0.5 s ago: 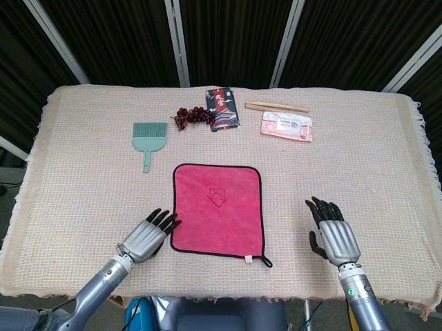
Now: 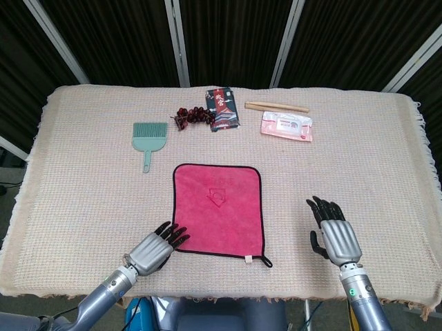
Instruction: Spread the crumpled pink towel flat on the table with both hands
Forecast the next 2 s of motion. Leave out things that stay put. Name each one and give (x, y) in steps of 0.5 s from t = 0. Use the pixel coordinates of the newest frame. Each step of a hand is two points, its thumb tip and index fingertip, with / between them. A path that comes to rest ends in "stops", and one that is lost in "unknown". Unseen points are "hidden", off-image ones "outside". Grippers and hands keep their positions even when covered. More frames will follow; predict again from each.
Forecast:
left hand: (171, 254)/(190, 236) (162, 265)/(180, 248) (159, 266)/(177, 248) (160, 268)/(178, 250) (157, 274)/(176, 257)

